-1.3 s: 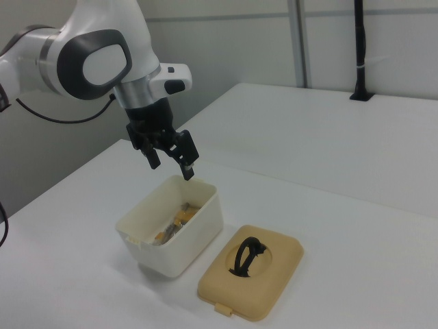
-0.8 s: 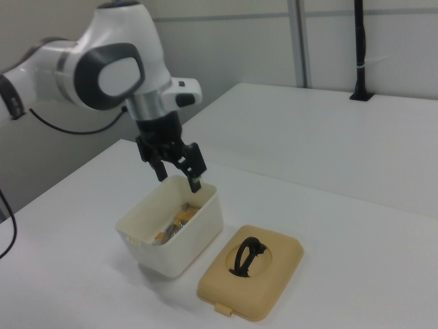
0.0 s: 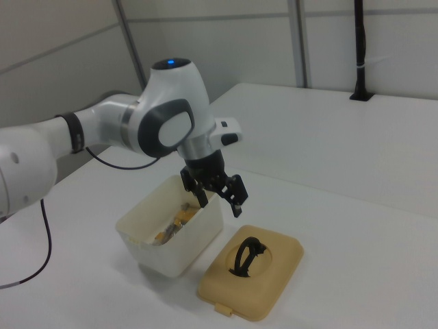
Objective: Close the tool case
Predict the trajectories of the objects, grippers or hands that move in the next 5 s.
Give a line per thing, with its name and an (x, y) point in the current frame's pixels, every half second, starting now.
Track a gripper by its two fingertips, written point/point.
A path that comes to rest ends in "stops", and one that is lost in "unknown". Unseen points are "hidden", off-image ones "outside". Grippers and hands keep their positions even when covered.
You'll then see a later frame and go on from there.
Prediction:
tan lid with black handle: (250, 271) (250, 271) (252, 272) (254, 274) (255, 261) (255, 243) (236, 230) (202, 219) (172, 210) (168, 206) (164, 203)
gripper: (237, 214)/(206, 206) (254, 235)/(223, 227) (256, 253)/(236, 249) (248, 255)/(244, 255) (253, 247)/(250, 246) (255, 225)/(251, 224) (231, 208)/(227, 207) (186, 195)/(183, 194) (163, 192)/(160, 191) (159, 186)/(156, 185) (154, 185)/(152, 184)

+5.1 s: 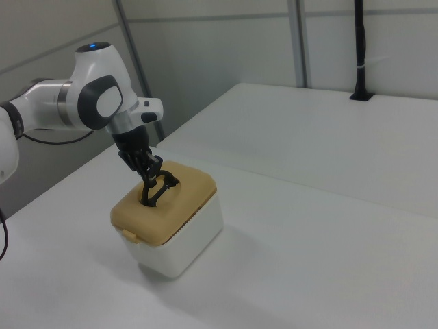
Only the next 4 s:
gripper: (154, 186)/(151, 185) (154, 187)/(152, 186) (162, 189)/(149, 184) (172, 182)/(148, 174) (176, 183)/(150, 175) (184, 192)/(157, 182) (189, 196)/(162, 185) (192, 197)/(165, 185) (194, 199)/(167, 186)

